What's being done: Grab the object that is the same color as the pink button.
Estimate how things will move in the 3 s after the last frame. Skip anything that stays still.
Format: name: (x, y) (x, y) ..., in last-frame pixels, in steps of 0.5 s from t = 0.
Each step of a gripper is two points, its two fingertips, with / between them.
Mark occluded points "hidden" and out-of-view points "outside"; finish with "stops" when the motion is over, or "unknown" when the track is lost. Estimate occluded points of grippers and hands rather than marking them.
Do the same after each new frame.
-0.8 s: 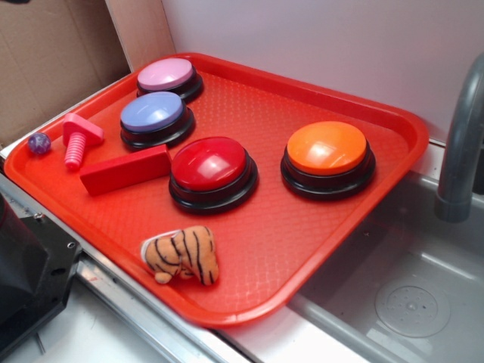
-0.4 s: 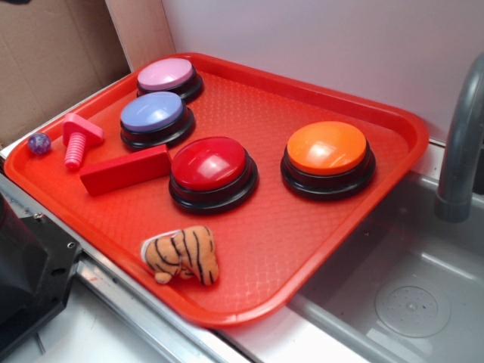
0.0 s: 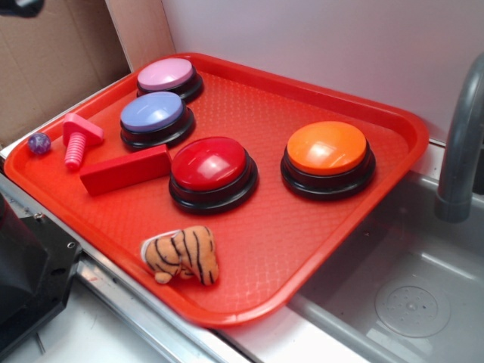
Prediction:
pink toy bolt: (79, 138) (79, 138) (79, 138) (79, 138) (76, 138) (71, 138) (69, 138)
robot's right gripper: outside/(31, 18) (7, 62)/(59, 63) (17, 111)/(70, 105) (25, 133)/(79, 127) (45, 155)/(95, 150) (60, 159)/(89, 153) (64, 155)/(90, 151)

